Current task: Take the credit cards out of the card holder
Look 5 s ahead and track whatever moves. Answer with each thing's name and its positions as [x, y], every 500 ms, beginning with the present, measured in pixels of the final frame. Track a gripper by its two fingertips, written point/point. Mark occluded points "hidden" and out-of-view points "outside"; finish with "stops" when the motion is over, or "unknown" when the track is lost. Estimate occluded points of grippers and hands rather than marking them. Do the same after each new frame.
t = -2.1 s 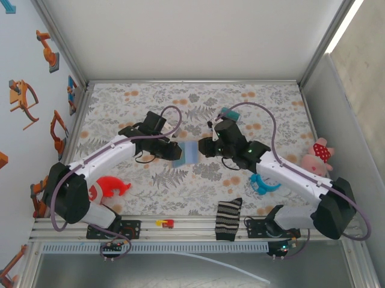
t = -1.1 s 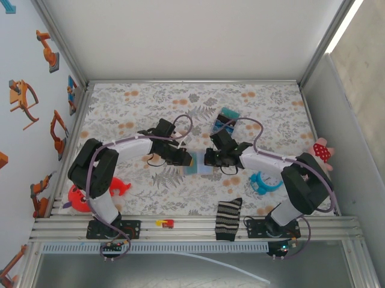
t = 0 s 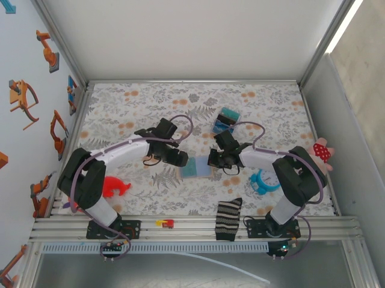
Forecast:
robot's left gripper: [170, 156]/[184, 160] [166, 164]/[180, 165] [174, 163]/[185, 163] [180, 160]/[188, 160] [169, 159]/[188, 161] [162, 159]/[182, 160] [163, 162]/[182, 163] stops
robot's right gripper: [209, 160]/[209, 160] [211, 152]/[213, 153] [213, 143]/[220, 145] [210, 151]/[213, 152] [204, 158]/[206, 159] [199, 160]/[201, 160] [196, 162]/[199, 163] [195, 163]/[197, 164] [193, 163]/[195, 164] [194, 163]/[194, 163] [199, 163]/[199, 163]

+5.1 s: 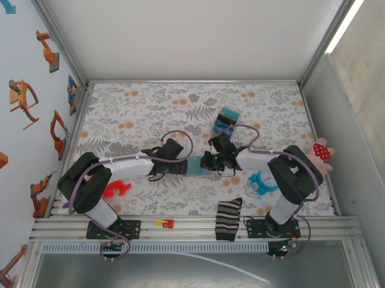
teal credit card: [194, 166] [196, 166] [196, 166] [197, 166] [197, 166] [197, 166] [197, 166] [199, 165] [203, 164] [212, 160] [216, 128]
robot's left gripper: [164, 162]/[183, 163] [164, 160]/[184, 162] [170, 155]/[190, 159] [169, 158]/[189, 163] [170, 158]/[189, 163] [170, 158]/[189, 163] [170, 159]/[190, 163] [171, 159]/[190, 163] [171, 158]/[190, 162] [167, 155]/[186, 159] [166, 147]/[186, 151]
robot's right gripper: [200, 163]/[200, 163] [202, 163]/[202, 163] [202, 163]/[202, 163] [201, 160]/[203, 161] [198, 160]/[201, 162] [198, 162]/[202, 163] [196, 161]/[198, 162] [201, 160]/[201, 160] [205, 160]/[205, 160] [212, 154]/[212, 154] [217, 127]/[217, 127]

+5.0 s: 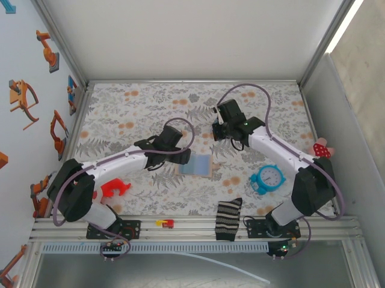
teal credit card: [216, 128] hidden hidden hidden [227, 114] stops
robot's left gripper: [166, 147]/[186, 151] [157, 145]/[178, 148] [153, 145]/[174, 147] [153, 145]/[174, 147] [152, 147]/[173, 149] [152, 147]/[173, 149] [152, 147]/[173, 149] [152, 147]/[173, 149] [152, 147]/[173, 149] [152, 147]/[173, 148] [147, 144]/[169, 144]
robot's right gripper: [217, 127]/[217, 127] [225, 112]/[225, 112] [227, 104]/[227, 104] [229, 107]/[229, 107] [229, 109]/[229, 109] [227, 110]/[227, 110] [224, 113]/[224, 113] [224, 113]/[224, 113] [226, 113]/[227, 112] [226, 113]/[228, 111] [225, 102]/[229, 100]

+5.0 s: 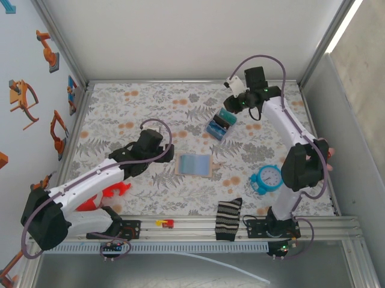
robot's left gripper: [147, 144]/[169, 145] [141, 143]/[163, 142] [135, 143]/[156, 140] [129, 144]/[147, 137] [126, 147]/[143, 139] [126, 149]/[143, 140] [127, 150]/[144, 141] [128, 150]/[145, 141] [130, 149]/[147, 141] [136, 150]/[154, 144] [144, 155]/[164, 152]
robot's right gripper: [225, 102]/[229, 100] [219, 116]/[229, 114] [197, 137]/[209, 135] [180, 151]/[190, 148] [180, 158]/[189, 156] [181, 162]/[190, 160] [180, 166]/[190, 164] [183, 165]/[187, 164] [189, 164]/[194, 163] [204, 165]/[209, 164] [215, 161]/[219, 161]

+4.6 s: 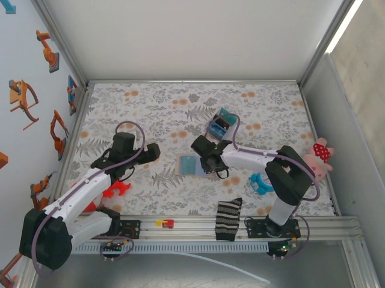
robot's left gripper: [137, 151]/[155, 146] [147, 156]/[167, 154] [155, 158]/[174, 157] [158, 156]/[178, 156] [164, 158]/[184, 160] stops
robot's right gripper: [207, 166]/[212, 165] [214, 158]/[217, 158] [198, 164]/[199, 164] [196, 171]/[196, 171] [202, 168]/[202, 168] [199, 159]/[201, 160] [197, 160]/[199, 161] stops

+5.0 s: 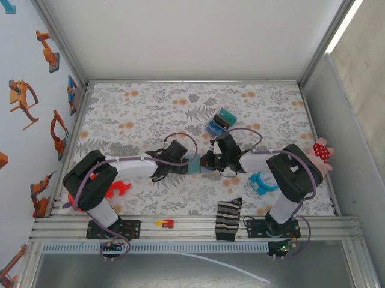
teal credit card: [192, 164] [198, 164] [198, 164] [198, 164] [198, 164] [197, 163] [201, 162] [209, 155] [218, 140] [224, 121] [227, 115]
robot's left gripper: [164, 159]/[184, 161] [164, 159]/[184, 161] [165, 155]/[185, 158] [170, 154]/[189, 159] [170, 154]/[189, 159] [170, 154]/[189, 159] [170, 155]/[189, 159] [169, 154]/[189, 158] [166, 151]/[185, 156] [159, 145]/[180, 148] [150, 148]/[171, 147]
robot's right gripper: [198, 162]/[198, 162] [203, 162]/[203, 162] [203, 162]/[203, 162] [201, 159]/[204, 160] [200, 159]/[203, 161] [199, 159]/[200, 160] [202, 157]/[202, 157] [212, 154]/[212, 154] [220, 134]/[220, 134] [228, 114]/[228, 114] [230, 107]/[230, 107]

